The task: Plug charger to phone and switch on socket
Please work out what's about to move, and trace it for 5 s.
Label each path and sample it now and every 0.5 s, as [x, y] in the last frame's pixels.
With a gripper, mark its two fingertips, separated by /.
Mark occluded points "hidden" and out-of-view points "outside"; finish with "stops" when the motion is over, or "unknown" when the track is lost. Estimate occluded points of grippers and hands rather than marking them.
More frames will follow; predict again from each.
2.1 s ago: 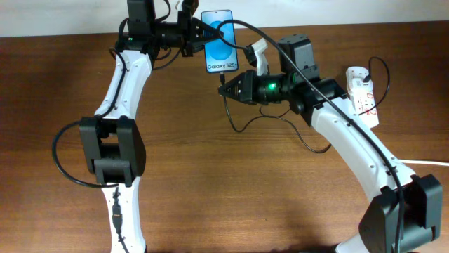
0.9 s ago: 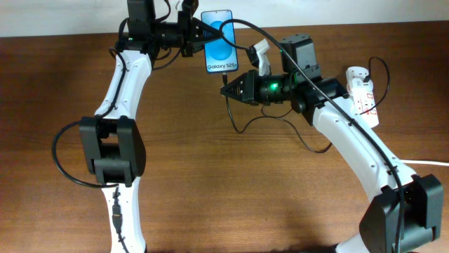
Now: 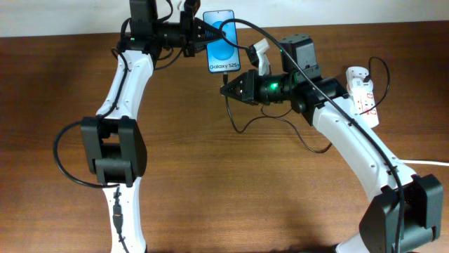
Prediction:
blue-screen Galaxy smartphone: [222, 41] [224, 41] [224, 39] [228, 43] [222, 50] [208, 58] [203, 91] [195, 96] [193, 103] [191, 105] [189, 106]
black charger cable: [301, 129] [302, 128] [303, 127] [303, 129] [301, 130] [298, 129] [293, 132] stops
robot's left gripper: [225, 36]/[225, 35] [227, 36]/[227, 35] [227, 33]/[227, 32] [234, 38]/[234, 37] [208, 39]/[208, 39] [209, 53]/[209, 53] [205, 86]/[206, 86] [198, 98]/[198, 98] [192, 99]/[198, 96] [181, 106]/[191, 102] [168, 105]/[183, 101]
robot's right gripper: [223, 90]/[223, 90] [225, 86]/[225, 86] [228, 82]/[228, 82] [233, 73]/[238, 76] [239, 74]/[247, 79] [248, 93]/[270, 101] [264, 97]/[293, 104] stops

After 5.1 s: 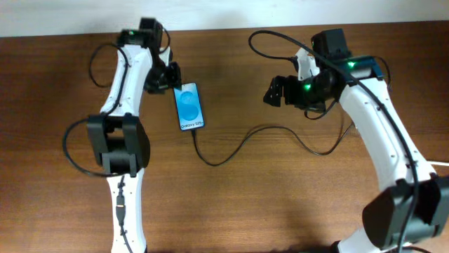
robot's left gripper: [165, 94]/[181, 90] [143, 47]/[178, 46] stops
robot's right gripper: [266, 99]/[296, 104] [364, 78]/[398, 94] [441, 87]/outside [391, 90]/[414, 109] [372, 97]/[396, 113] [370, 95]/[394, 111] [368, 95]/[392, 111] [371, 96]/[395, 113] [419, 46]/outside [345, 20]/[387, 14] [323, 78]/[364, 74]

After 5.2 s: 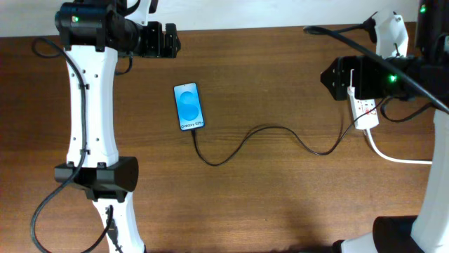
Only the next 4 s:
robot's left gripper: [143, 48]/[178, 46] [143, 48]/[179, 46] [143, 48]/[179, 46] [143, 48]/[179, 46] [143, 48]/[179, 46] [141, 38]/[178, 39] [106, 90]/[151, 101] [112, 152]/[152, 156] [116, 157]/[155, 162]
robot's right gripper: [322, 79]/[363, 75] [315, 100]/[356, 90] [316, 141]/[357, 132] [311, 153]/[349, 145] [309, 156]/[346, 148] stops

